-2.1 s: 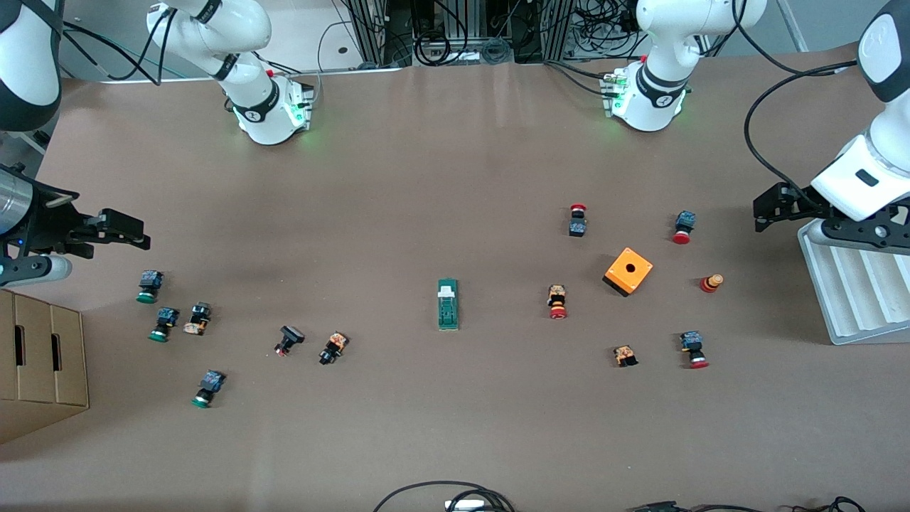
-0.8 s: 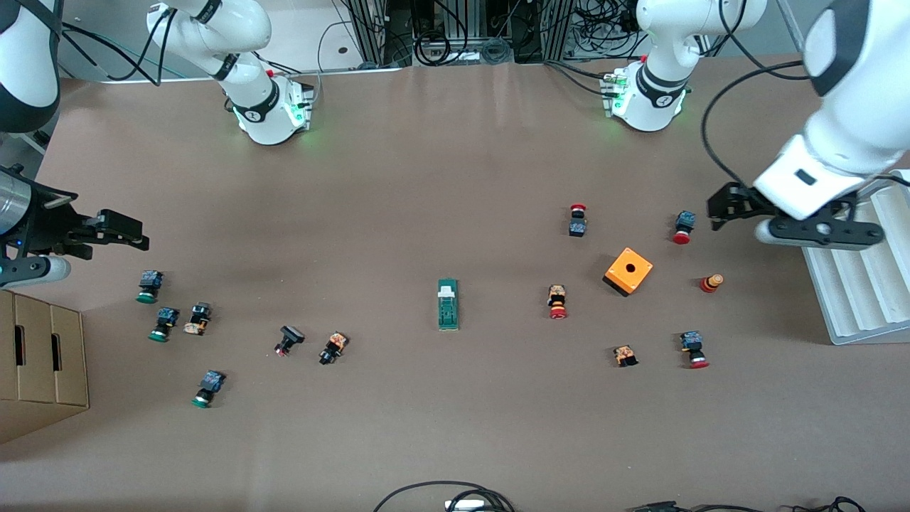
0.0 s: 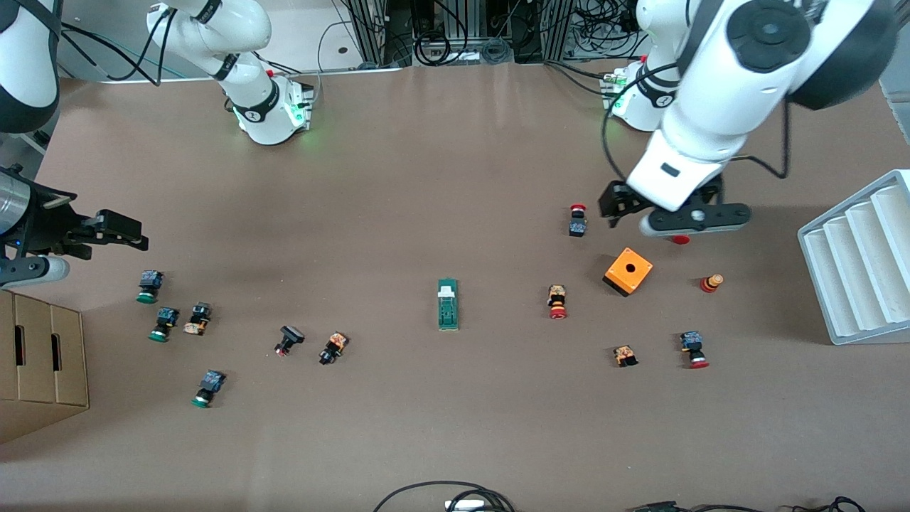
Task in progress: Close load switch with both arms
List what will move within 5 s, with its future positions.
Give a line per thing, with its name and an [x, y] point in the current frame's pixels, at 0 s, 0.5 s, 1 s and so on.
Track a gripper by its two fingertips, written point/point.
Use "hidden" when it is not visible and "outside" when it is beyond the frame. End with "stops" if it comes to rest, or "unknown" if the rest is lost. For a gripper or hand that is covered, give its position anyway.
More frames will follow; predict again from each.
robot's left gripper: [613, 224]/[667, 220] [540, 239]/[591, 233] [487, 247]/[535, 237] [447, 257]/[490, 244] [433, 268]/[473, 256] [420, 264]/[458, 255] [418, 264]/[455, 258] [433, 265]/[467, 257] [433, 280]/[466, 276] [437, 293]/[468, 289] [431, 292]/[461, 289]
robot's right gripper: [93, 254]/[145, 246] [94, 254]/[146, 246] [94, 254]/[146, 246] [94, 254]/[147, 246] [94, 254]/[147, 246] [96, 254]/[148, 245] [96, 259]/[148, 251] [104, 265]/[154, 254] [115, 270]/[164, 259] [123, 279]/[171, 264] [143, 289]/[189, 265]

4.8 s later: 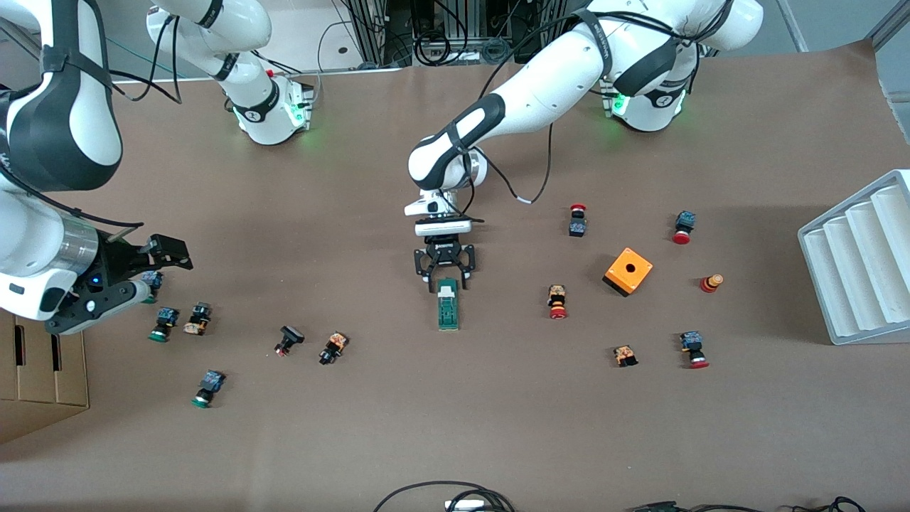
robot's right gripper: [141, 287]/[188, 265] [148, 291]/[192, 263] [153, 294]/[193, 263] [152, 286]/[189, 250] [152, 295]/[190, 258] [180, 305]/[216, 267] [229, 313]/[260, 274] [280, 337]/[307, 297] [320, 333]/[342, 294] [359, 331]/[376, 292] [390, 319]/[404, 281]

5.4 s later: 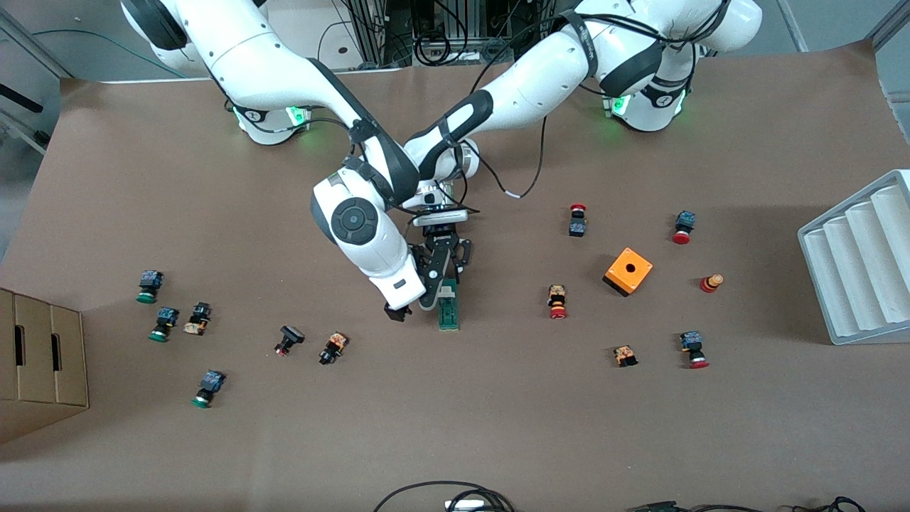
robot's right gripper: [407, 312]/[419, 274] [413, 313]/[424, 276] [421, 312]/[431, 276] [425, 315]/[434, 280] [430, 315]/[439, 280] [433, 315]/[442, 280] [436, 314]/[445, 280] [437, 316]/[446, 282] stops

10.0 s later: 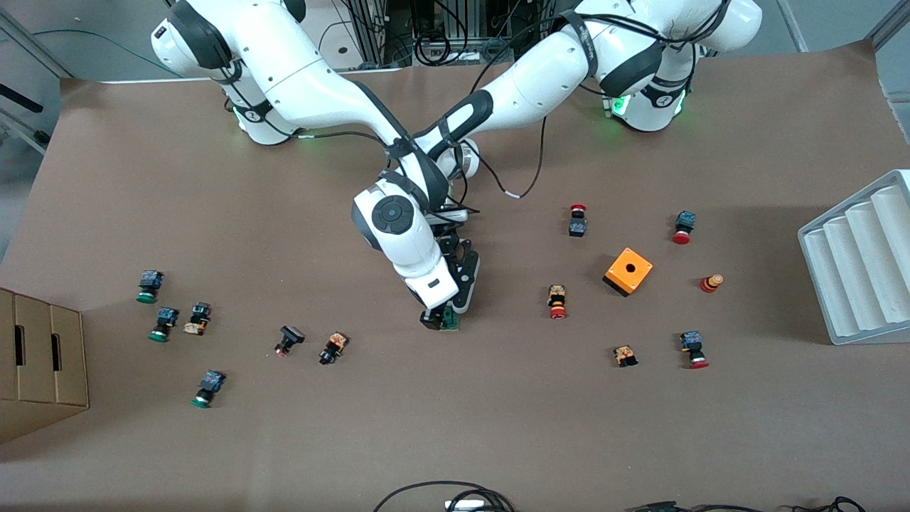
robot's right gripper: [443, 325]/[451, 299] [443, 329]/[451, 303] [444, 334]/[452, 308] [445, 340]/[453, 314] [443, 346]/[452, 321] [444, 348]/[452, 323] [445, 348]/[453, 323] [446, 349]/[454, 324] [446, 354]/[457, 322] [439, 350]/[454, 313] [432, 342]/[449, 304]

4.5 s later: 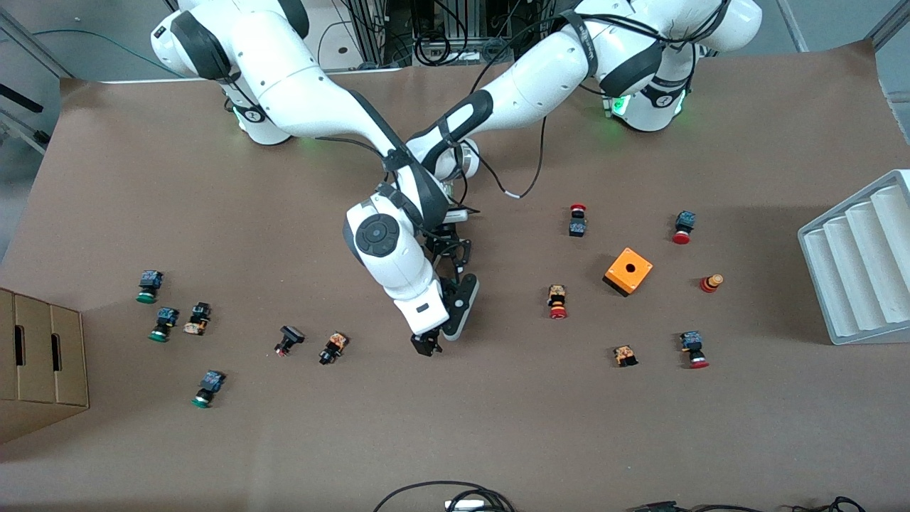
robot's left gripper: [439, 288]/[457, 285] [439, 288]/[457, 285] [437, 288]/[459, 285] [431, 285]/[466, 279] [435, 278]/[470, 269] [437, 268]/[471, 259] [444, 261]/[479, 256] [455, 257]/[493, 258] [475, 260]/[519, 269] [538, 253]/[590, 267] [633, 252]/[690, 266]
robot's right gripper: [438, 349]/[453, 313] [430, 341]/[447, 303] [388, 325]/[411, 284] [343, 330]/[372, 288] [283, 309]/[323, 274] [189, 298]/[233, 270] [155, 276]/[205, 258] [157, 259]/[210, 243] [164, 255]/[216, 238] [191, 259]/[241, 241] [189, 260]/[239, 243]

